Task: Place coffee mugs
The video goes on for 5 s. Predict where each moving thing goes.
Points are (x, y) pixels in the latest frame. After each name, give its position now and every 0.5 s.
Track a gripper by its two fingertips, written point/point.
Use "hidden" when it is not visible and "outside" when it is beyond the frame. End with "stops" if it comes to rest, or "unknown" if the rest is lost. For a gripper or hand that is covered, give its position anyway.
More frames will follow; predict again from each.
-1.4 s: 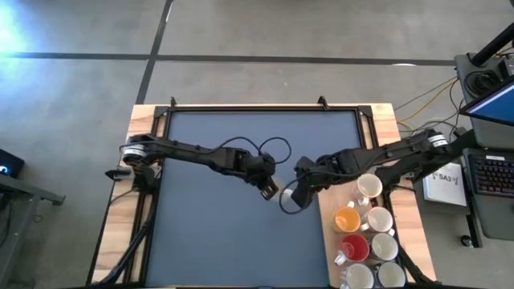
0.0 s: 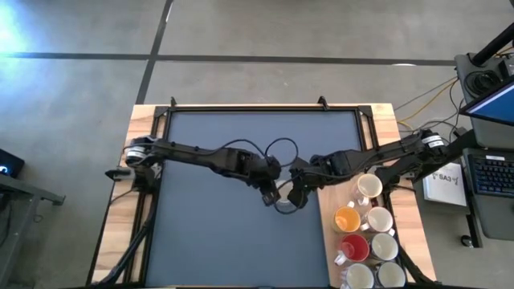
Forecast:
pale blue mug: (284, 193) (285, 197) (286, 202) (297, 203) (321, 198) (335, 194) (339, 192) stops
robot's left gripper: (274, 184)/(276, 187) (254, 179)/(255, 181) (248, 175)/(249, 177) (245, 174)/(247, 177) (245, 173)/(247, 176) (245, 171)/(247, 173) stops
robot's right gripper: (294, 186)/(297, 182) (289, 185)/(291, 180) (285, 188)/(287, 184) (297, 193)/(297, 193) (319, 188)/(319, 187) (328, 184)/(328, 183) (336, 183)/(336, 183) stops

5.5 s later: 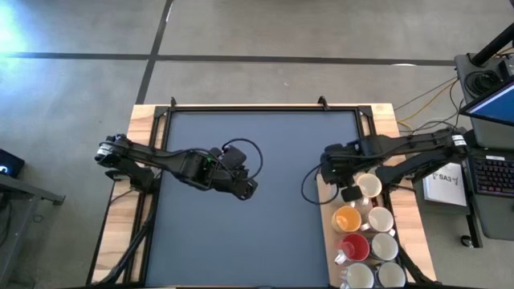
robot's left gripper: (245, 168)/(248, 170) (245, 170)/(247, 172) (228, 162)/(230, 164) (223, 154)/(225, 156) (220, 155)/(222, 157) (219, 155)/(222, 157) (219, 154)/(222, 156) (219, 154)/(222, 156) (220, 150)/(222, 152) (231, 143)/(233, 146) (222, 131)/(224, 134)
robot's right gripper: (334, 182)/(332, 177) (326, 175)/(325, 170) (324, 174)/(324, 171) (322, 165)/(322, 162) (327, 163)/(327, 159) (331, 165)/(330, 162) (329, 166)/(328, 163) (328, 166)/(328, 163) (328, 166)/(328, 163) (324, 170)/(324, 166) (325, 170)/(325, 165)

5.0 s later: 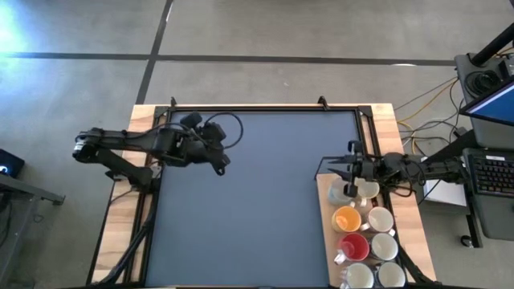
robot's left gripper: (222, 131)/(224, 134) (244, 156)/(245, 159) (232, 160)/(232, 163) (219, 162)/(219, 165) (215, 156)/(215, 158) (217, 157)/(217, 160) (221, 156)/(221, 159) (227, 154)/(228, 157) (246, 143)/(247, 146) (302, 105)/(303, 108) (302, 91)/(303, 94)

